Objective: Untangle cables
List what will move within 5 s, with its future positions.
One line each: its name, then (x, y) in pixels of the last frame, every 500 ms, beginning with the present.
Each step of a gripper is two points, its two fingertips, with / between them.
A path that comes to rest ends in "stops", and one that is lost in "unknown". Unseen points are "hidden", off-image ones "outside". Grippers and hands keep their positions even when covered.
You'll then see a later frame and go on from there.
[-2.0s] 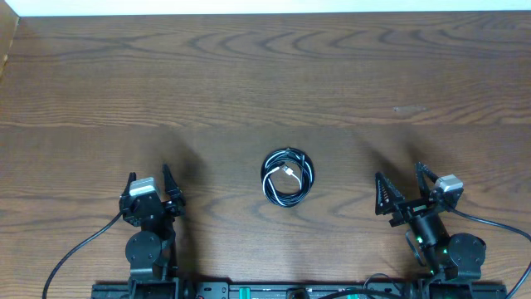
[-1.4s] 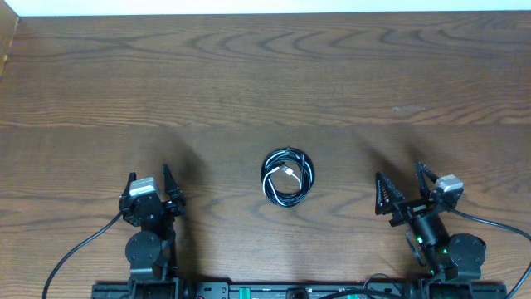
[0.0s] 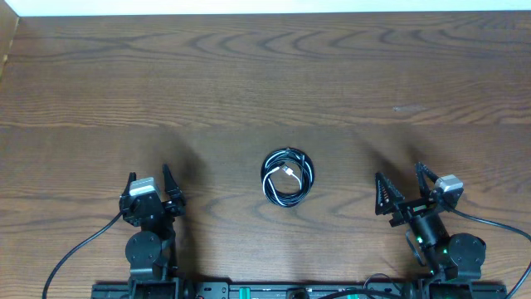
robot's left gripper: (135, 174)/(164, 167) (135, 174)/(164, 167) (135, 174)/(164, 167) (154, 168)/(182, 165) (164, 117)/(193, 117) (189, 158)/(214, 156) (237, 167)/(262, 175) (238, 164)/(254, 170) (260, 179)/(265, 181) (263, 175)/(273, 179) (269, 169)/(270, 170)
robot's right gripper: (379, 173)/(415, 166) (379, 173)/(415, 166) (379, 173)/(415, 166) (391, 164)/(431, 158) (388, 128)/(427, 128) (350, 119)/(369, 117) (307, 156)/(330, 145) (313, 141)/(338, 134) (314, 133)/(342, 129) (313, 132)/(346, 128) (312, 133)/(346, 128)

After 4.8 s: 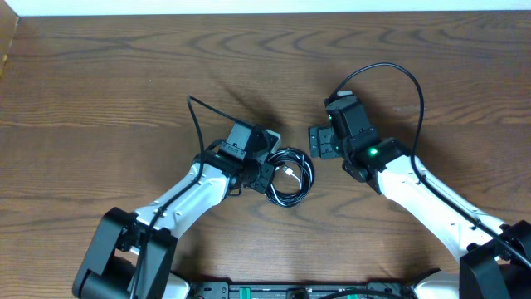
black cable: (288, 176) (288, 176) (288, 176) (288, 176) (288, 176) (288, 176) (290, 165) (286, 165) (289, 163) stops
white cable: (286, 178) (286, 178) (286, 178) (286, 178) (286, 178) (286, 178) (287, 166) (286, 168) (288, 165) stops
robot's left gripper: (265, 170)/(272, 174) (265, 166)/(275, 171) (262, 168)/(275, 175) (263, 174)/(271, 178) (265, 175)/(269, 177) (267, 175)/(268, 175) (272, 157)/(273, 158) (264, 152)/(279, 161) (260, 176)/(270, 181) (266, 172)/(269, 173) (262, 156)/(279, 166)

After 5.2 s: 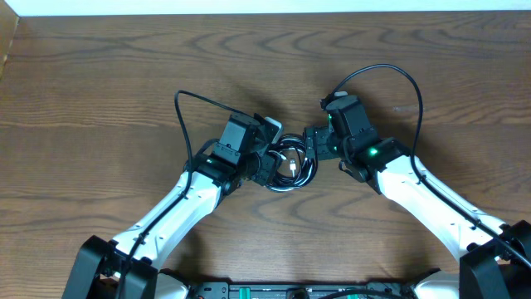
black cable: (291, 163) (291, 163) (292, 163) (291, 162) (289, 157) (287, 151) (284, 154) (278, 170) (273, 180) stops
white cable: (289, 164) (289, 164) (289, 165) (287, 165) (281, 163) (276, 160) (276, 167) (279, 181) (277, 185) stops
robot's left gripper: (262, 151)/(280, 161) (260, 148)/(273, 160) (265, 150)/(274, 160) (271, 153)/(272, 155) (265, 139)/(266, 140) (264, 136)/(265, 137) (256, 128)/(258, 130) (238, 147)/(243, 151) (235, 153)/(240, 158) (241, 154)/(252, 163) (249, 162)/(265, 176)
robot's right gripper: (305, 135)/(337, 130) (304, 135)/(338, 130) (305, 137)/(339, 132) (305, 137)/(339, 133) (304, 139)/(337, 134) (290, 147)/(322, 135) (316, 130)/(319, 129) (350, 130)/(350, 130) (416, 139)/(416, 139) (322, 144)/(353, 139) (333, 135)/(373, 136)

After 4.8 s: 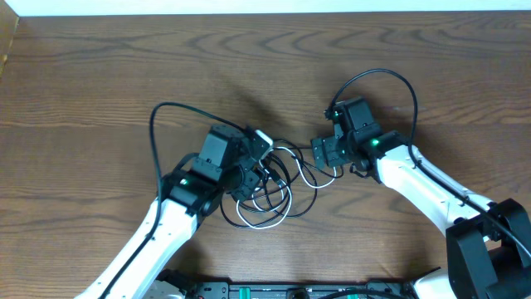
white cable: (277, 189) (277, 189) (277, 188) (275, 178) (269, 157) (270, 167) (270, 177) (268, 177) (263, 162) (256, 145) (237, 151)
robot's left gripper: (245, 158)/(261, 172) (258, 152)/(274, 166) (269, 144)/(279, 153) (272, 143)/(273, 144) (274, 111)/(276, 113) (283, 136)/(284, 137) (256, 165)/(257, 166) (242, 157)/(244, 159) (245, 82)/(247, 84) (236, 63)/(237, 64) (222, 67)/(223, 68)
robot's right gripper: (316, 148)/(352, 140) (336, 118)/(377, 121) (335, 125)/(375, 127) (347, 121)/(359, 121) (343, 120)/(357, 120) (324, 128)/(342, 126) (326, 128)/(349, 125) (331, 118)/(353, 116) (291, 132)/(312, 125) (279, 147)/(297, 137) (260, 130)/(283, 118)

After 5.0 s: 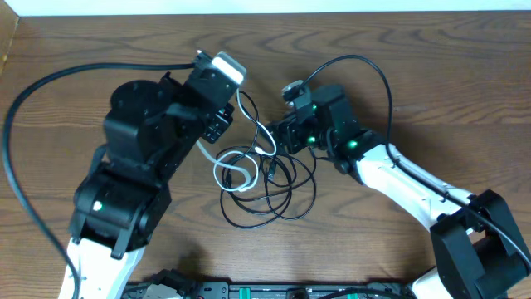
black cable: (266, 179) (267, 180) (270, 177) (280, 173) (283, 171) (281, 171) (274, 171) (268, 171) stops
white cable: (237, 151) (245, 151) (251, 136) (234, 131) (183, 132) (87, 126) (125, 130) (189, 139) (220, 145) (243, 139) (240, 140)
robot's left gripper: (222, 67)/(223, 68) (227, 67)/(229, 68) (217, 71)/(219, 72) (135, 56)/(137, 56) (51, 76)/(53, 75) (48, 79)/(50, 78) (136, 46)/(138, 46) (148, 44)/(151, 44) (220, 57)/(222, 58) (225, 58)/(227, 59) (225, 58)/(227, 59)
robot's right gripper: (260, 130)/(283, 118) (255, 135)/(266, 128) (322, 121)/(322, 121) (390, 122)/(390, 122) (386, 123)/(386, 123) (365, 114)/(365, 114) (281, 152)/(290, 144) (280, 115)/(316, 102) (252, 147)/(274, 121) (261, 115)/(292, 91) (247, 136)/(271, 108)

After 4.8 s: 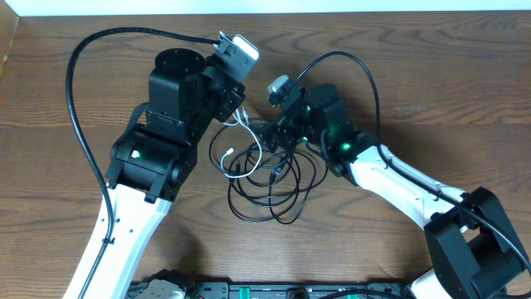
white cable: (241, 140) (240, 140) (240, 139) (239, 139) (237, 140) (237, 139) (235, 138) (233, 136) (237, 131) (271, 106) (367, 71)
robot's left gripper: (225, 58)/(227, 59) (225, 58)/(227, 59) (225, 58)/(227, 59) (225, 58)/(227, 59) (225, 58)/(227, 59) (225, 59)/(227, 60) (225, 59)/(227, 60) (223, 57)/(229, 62) (205, 43)/(246, 76) (194, 44)/(237, 76) (191, 53)/(235, 83)
robot's right gripper: (250, 127)/(276, 100) (241, 147)/(260, 116) (241, 133)/(267, 101) (239, 121)/(268, 89) (229, 133)/(256, 98) (225, 119)/(256, 87) (222, 113)/(250, 86) (235, 102)/(235, 102) (244, 95)/(244, 95) (292, 67)/(292, 67) (472, 29)/(472, 29)

